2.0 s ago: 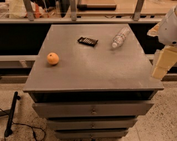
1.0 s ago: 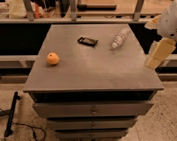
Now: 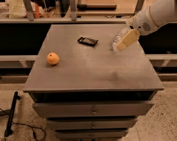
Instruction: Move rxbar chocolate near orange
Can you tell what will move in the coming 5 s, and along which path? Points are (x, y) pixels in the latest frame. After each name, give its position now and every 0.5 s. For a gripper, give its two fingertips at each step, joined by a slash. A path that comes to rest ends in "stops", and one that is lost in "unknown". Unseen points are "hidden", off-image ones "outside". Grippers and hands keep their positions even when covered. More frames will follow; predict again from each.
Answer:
robot gripper with tan fingers: (115, 51)/(126, 22) (110, 48)/(121, 21) (105, 46)/(113, 21) (104, 47)/(112, 21) (101, 48)/(109, 23) (97, 49)/(106, 25) (94, 49)/(105, 27) (92, 50)/(103, 30) (89, 49)/(100, 33) (86, 49)/(98, 34) (86, 48)/(97, 35)

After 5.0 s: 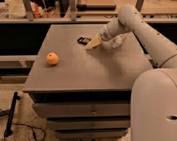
black rxbar chocolate bar: (88, 42) (88, 42) (88, 42) (88, 41) (88, 41) (88, 38) (86, 31) (87, 29) (92, 32) (91, 41) (91, 51)
robot gripper with tan fingers: (86, 48)/(97, 35) (86, 47)/(95, 36) (87, 46)/(94, 36) (87, 45)/(91, 38) (88, 44)/(90, 39) (88, 41)/(90, 36) (88, 34)/(90, 26) (90, 33)/(89, 23) (95, 35)/(94, 25) (94, 45)/(94, 34) (94, 54)/(93, 44)

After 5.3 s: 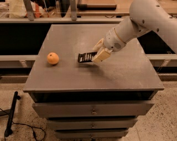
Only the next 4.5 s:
black rxbar chocolate bar: (90, 57) (89, 57) (87, 56) (79, 56) (74, 57) (71, 58) (70, 59) (70, 61) (71, 63) (71, 64)
robot gripper with tan fingers: (93, 61)/(93, 50) (92, 61)/(92, 50) (89, 59)/(89, 49) (82, 60)/(82, 50) (76, 61)/(77, 51) (74, 62)/(74, 52) (73, 63)/(74, 53) (73, 64)/(73, 55) (75, 67)/(75, 50) (77, 69)/(76, 44)

